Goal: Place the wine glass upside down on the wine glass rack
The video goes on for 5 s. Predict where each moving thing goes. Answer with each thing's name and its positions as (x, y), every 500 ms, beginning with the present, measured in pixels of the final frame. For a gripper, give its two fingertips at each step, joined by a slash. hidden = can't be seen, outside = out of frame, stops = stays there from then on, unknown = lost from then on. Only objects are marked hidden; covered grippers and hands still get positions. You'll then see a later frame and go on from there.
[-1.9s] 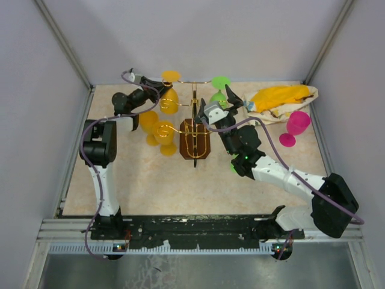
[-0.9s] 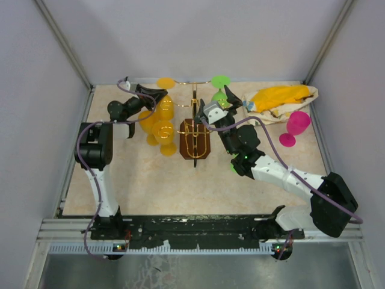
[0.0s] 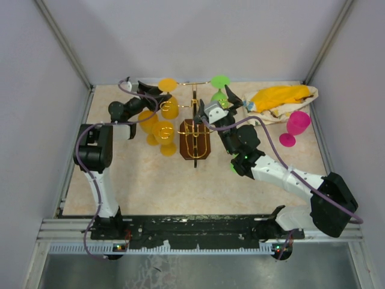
orange plastic wine glass: (150, 126) (150, 126) (150, 126) (150, 126) (150, 126) (151, 127) (150, 126) (150, 126) (150, 127) (140, 115) (126, 92)
robot's left gripper: (166, 88)/(170, 94) (154, 87)/(160, 94) (144, 92)/(151, 98) (132, 103)/(142, 106) (132, 110)/(140, 112) (138, 111)/(142, 112) (135, 104)/(142, 106) (137, 112)/(144, 114) (143, 117)/(144, 118) (134, 113)/(134, 113) (113, 84)/(113, 84)
robot's right gripper: (202, 98)/(225, 85) (204, 96)/(228, 84) (219, 78)/(247, 72) (233, 85)/(260, 85) (239, 91)/(265, 92) (240, 94)/(266, 95) (238, 94)/(264, 95) (238, 95)/(264, 95) (237, 97)/(263, 97) (234, 95)/(260, 94) (208, 87)/(232, 85)

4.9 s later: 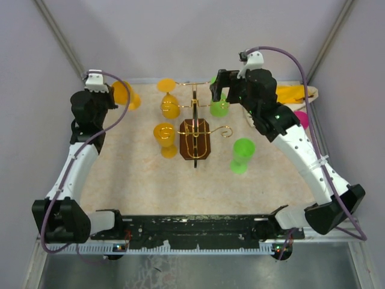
orange plastic wine glass: (125, 95) (140, 79) (163, 83) (169, 83) (173, 85) (180, 90) (181, 88) (182, 87) (185, 86) (189, 85) (202, 85)
robot's left gripper: (113, 87)/(113, 87) (127, 67)/(127, 67) (151, 80)/(151, 80) (159, 84)/(159, 84) (161, 87)/(161, 87) (172, 91)/(172, 91) (172, 90)/(172, 90) (173, 89)/(173, 89) (174, 90)/(174, 90) (173, 91)/(178, 94) (173, 93)/(180, 98)
robot's right gripper: (211, 85)/(235, 84) (185, 83)/(201, 85) (178, 70)/(187, 76) (175, 71)/(181, 79) (172, 72)/(176, 80) (173, 73)/(176, 79) (176, 73)/(179, 80) (179, 73)/(181, 77) (181, 73)/(181, 74) (188, 71)/(189, 73) (203, 64)/(203, 65)

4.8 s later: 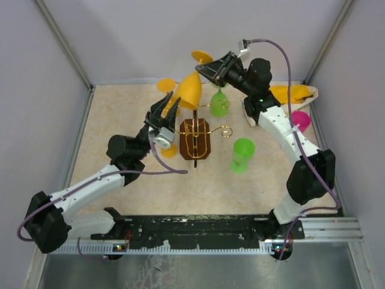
orange plastic wine glass: (192, 84) (217, 87) (242, 91) (264, 97) (259, 110) (249, 113) (237, 118) (229, 122) (223, 121) (220, 120) (221, 118)
robot's left gripper: (174, 93)/(181, 98) (168, 91)/(176, 97) (157, 64)/(174, 72) (163, 67)/(177, 74) (152, 67)/(165, 72) (143, 67)/(156, 71) (141, 67)/(155, 71) stops
robot's right gripper: (197, 67)/(197, 68) (209, 58)/(210, 59) (243, 53)/(244, 53) (270, 82)/(271, 82) (263, 100)/(264, 100) (252, 101)/(253, 100) (238, 108)/(239, 107) (229, 111)/(230, 110) (224, 111)/(225, 111) (220, 109)/(221, 108) (222, 107)/(223, 106)

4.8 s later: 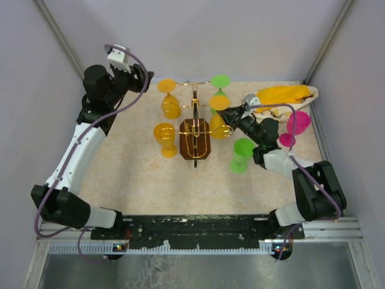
orange plastic wine glass: (218, 119) (224, 116) (227, 122) (223, 121) stops
robot's left gripper: (139, 68)/(152, 72) (139, 67)/(152, 71) (139, 68)/(153, 73) (139, 69)/(153, 74) (134, 70)/(149, 73) (126, 89)/(140, 90) (137, 112)/(150, 115) (142, 122)/(155, 126) (138, 114)/(152, 117) (141, 116)/(155, 119) (138, 115)/(152, 118)
robot's right gripper: (219, 108)/(220, 108) (226, 105)/(227, 104) (226, 110)/(227, 110) (221, 116)/(229, 110) (229, 113)/(242, 106) (245, 112)/(263, 106) (257, 95)/(281, 94) (257, 100)/(280, 101) (252, 141)/(272, 141) (250, 147)/(269, 147) (255, 148)/(258, 148)

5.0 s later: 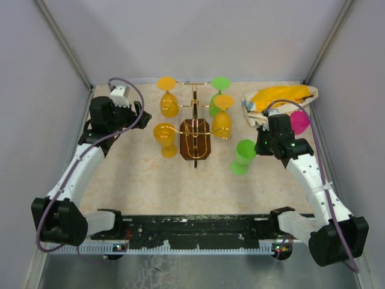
green plastic wine glass: (244, 157) (254, 133) (263, 79) (204, 65) (179, 68) (161, 74) (159, 77) stops
robot's left gripper: (136, 113)/(151, 116) (120, 81)/(137, 81) (127, 71)/(140, 63) (129, 68)/(131, 55) (139, 68)/(139, 56) (149, 72)/(150, 62) (154, 71)/(155, 63) (156, 71)/(157, 63) (158, 66)/(158, 63) stops
robot's right gripper: (256, 148)/(257, 148) (268, 126)/(269, 126) (278, 76)/(278, 76) (219, 66)/(219, 66) (183, 75)/(183, 75) (175, 77)/(175, 77) (171, 80)/(172, 80) (170, 82)/(170, 82) (173, 84)/(173, 84) stops

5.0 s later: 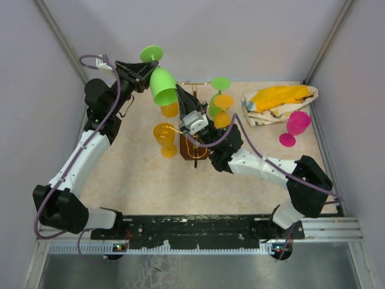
green plastic wine glass: (161, 78) (161, 76) (156, 73) (148, 71) (173, 108) (202, 145) (214, 156) (213, 154) (217, 151) (220, 148) (223, 146)
robot's left gripper: (158, 66)/(158, 61) (156, 61)/(156, 60) (150, 56)/(150, 56) (141, 51)/(141, 51) (177, 96)/(177, 96) (209, 137)/(209, 137) (218, 149)/(218, 149) (214, 143)/(214, 143) (218, 139)/(218, 139) (220, 137)/(220, 137) (229, 138)/(229, 138)
robot's right gripper: (175, 85)/(175, 85) (174, 86)/(175, 85) (177, 89)/(184, 84) (195, 78)/(218, 67) (225, 53)/(254, 50) (234, 64)/(261, 61) (236, 69)/(263, 67) (238, 71)/(264, 68) stops

